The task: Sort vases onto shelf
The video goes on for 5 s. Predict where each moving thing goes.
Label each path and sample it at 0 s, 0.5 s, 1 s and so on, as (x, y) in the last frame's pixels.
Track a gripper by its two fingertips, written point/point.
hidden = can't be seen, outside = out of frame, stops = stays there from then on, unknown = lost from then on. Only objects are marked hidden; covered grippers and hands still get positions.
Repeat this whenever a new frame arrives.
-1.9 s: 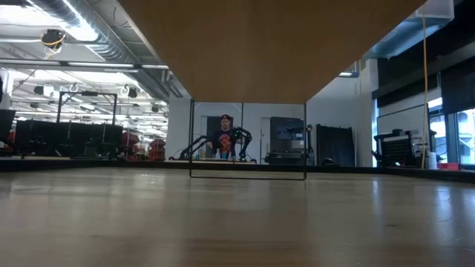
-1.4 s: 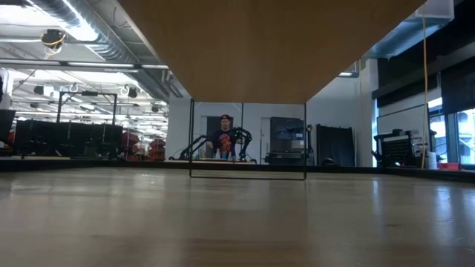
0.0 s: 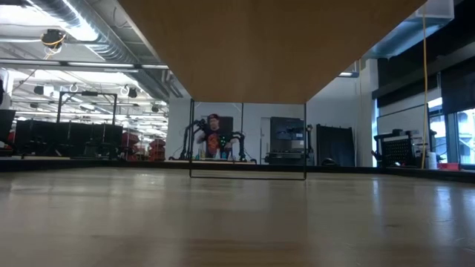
robot's right gripper: outside outside outside outside/(317, 7) (308, 22)/(313, 41) (292, 37)/(297, 53) (291, 45)/(295, 62) (286, 50)/(289, 67) (285, 47)/(287, 65) (279, 49)/(283, 66) (279, 48)/(283, 66)

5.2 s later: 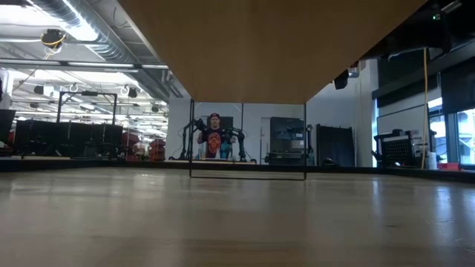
robot's right gripper: (279, 48)/(283, 67) (278, 45)/(285, 71) (273, 38)/(279, 64) (269, 34)/(277, 58) (280, 6)/(286, 34) outside/(317, 13) outside outside outside outside outside

